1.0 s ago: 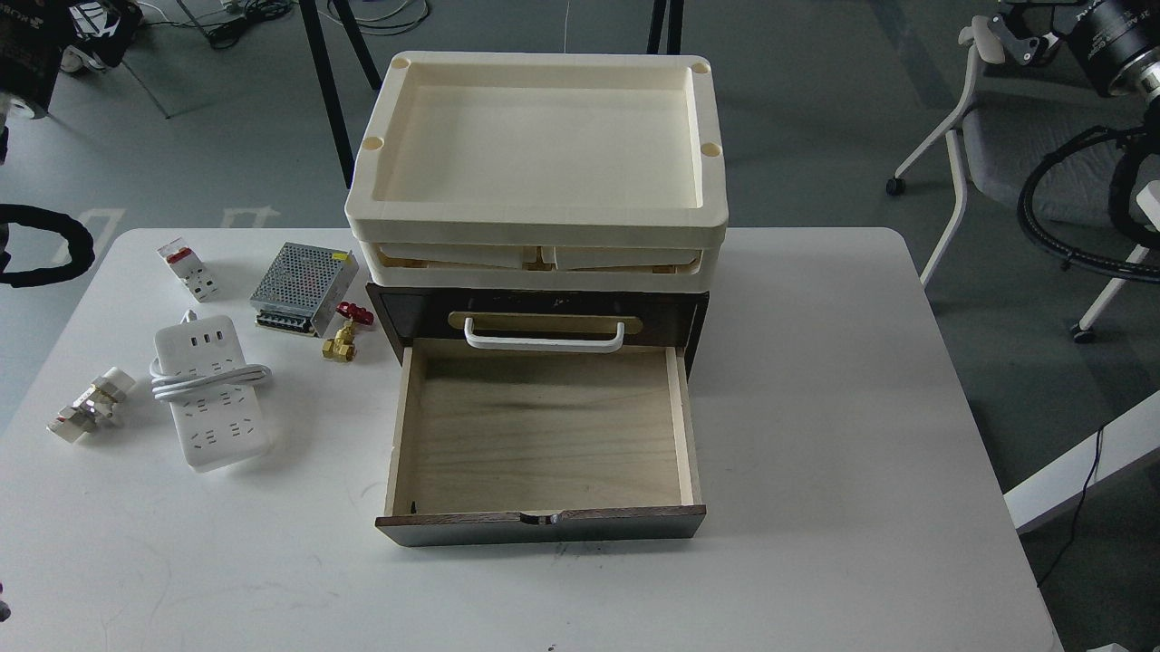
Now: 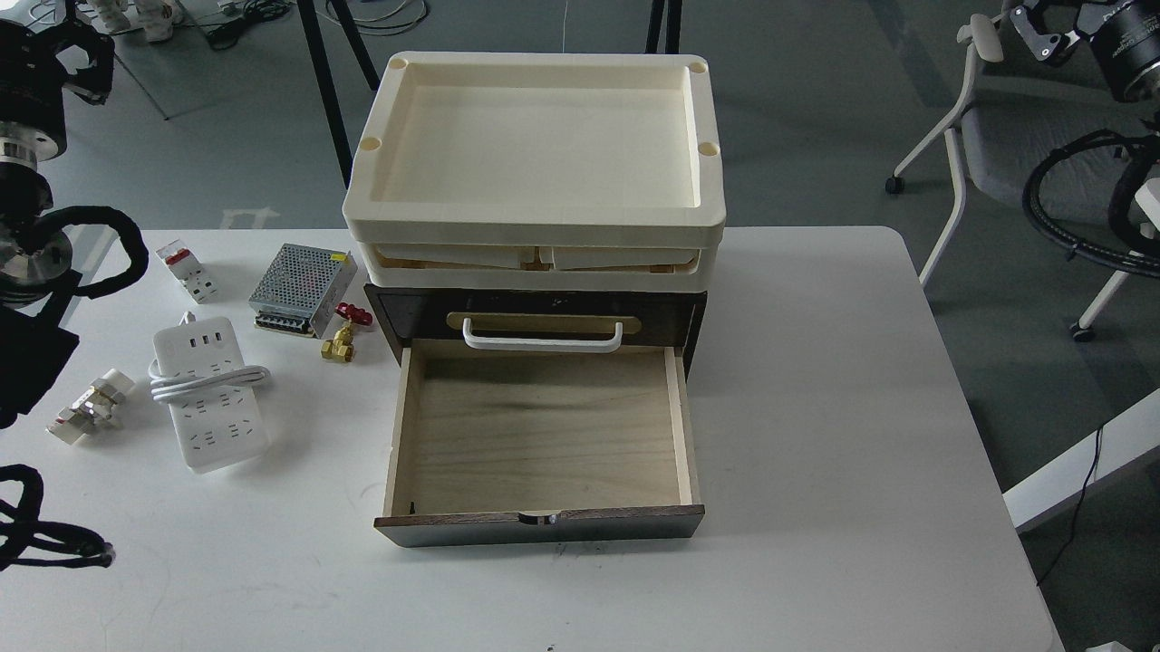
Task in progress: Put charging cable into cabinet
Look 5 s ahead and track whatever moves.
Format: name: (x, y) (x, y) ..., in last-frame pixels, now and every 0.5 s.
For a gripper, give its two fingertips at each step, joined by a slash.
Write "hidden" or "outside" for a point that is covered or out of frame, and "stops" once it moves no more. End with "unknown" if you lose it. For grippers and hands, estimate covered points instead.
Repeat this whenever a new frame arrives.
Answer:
white power strip with coiled cable: (210, 393) (210, 393) (210, 393) (210, 393) (210, 393) (210, 393) (210, 393) (212, 395) (217, 400) (174, 346) (241, 380)
robot's left gripper: outside outside (227, 259)/(171, 236) (248, 388)/(194, 352) (246, 378)/(192, 337) (226, 387)/(177, 350) (221, 389)/(188, 360) (230, 381)/(207, 360) (217, 377)/(217, 377) (165, 311)/(165, 311) (115, 328)/(115, 328)
robot's right gripper: outside outside outside outside/(1014, 50) outside/(1020, 43) outside/(1021, 43) outside/(1023, 45) outside/(1025, 48) outside/(1025, 48) outside/(1032, 47) outside/(1043, 43)

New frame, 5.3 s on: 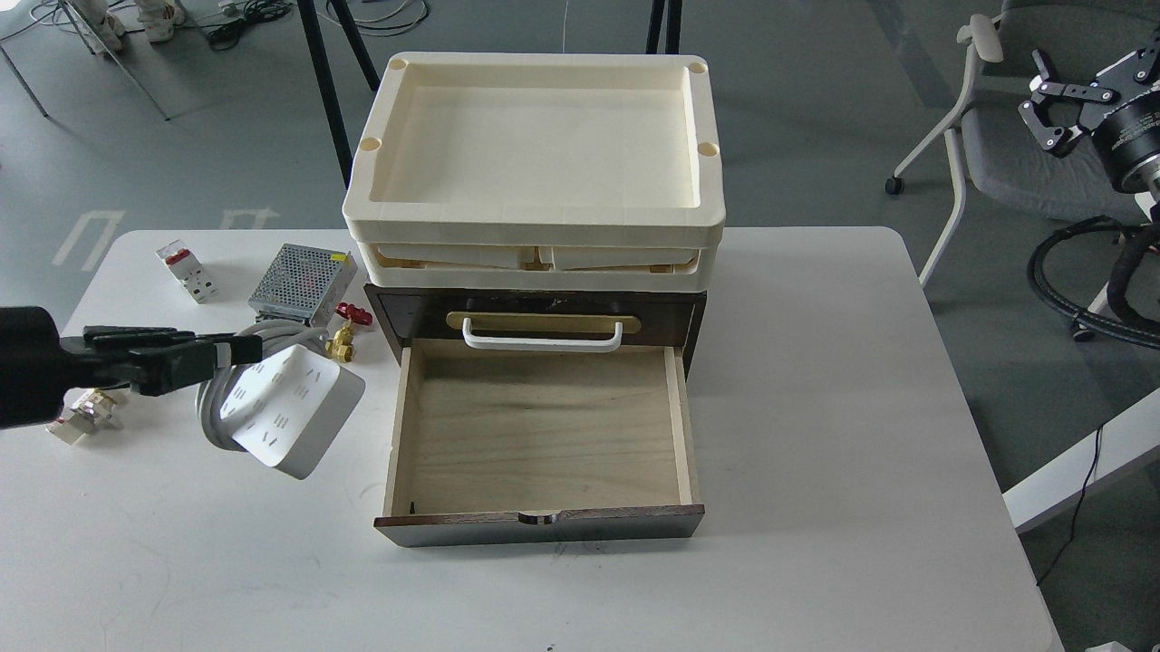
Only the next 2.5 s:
white power strip with coiled cable: (286, 404) (462, 381) (515, 393) (500, 413) (533, 424) (576, 437)
robot's left gripper: (246, 332)/(246, 332) (453, 325)/(453, 325) (468, 350)/(468, 350) (455, 374)/(455, 374) (471, 362)/(453, 388) (386, 300)/(391, 361)
robot's right gripper: outside/(1044, 43) outside/(1064, 52) outside/(1063, 64) outside/(1062, 69) stops

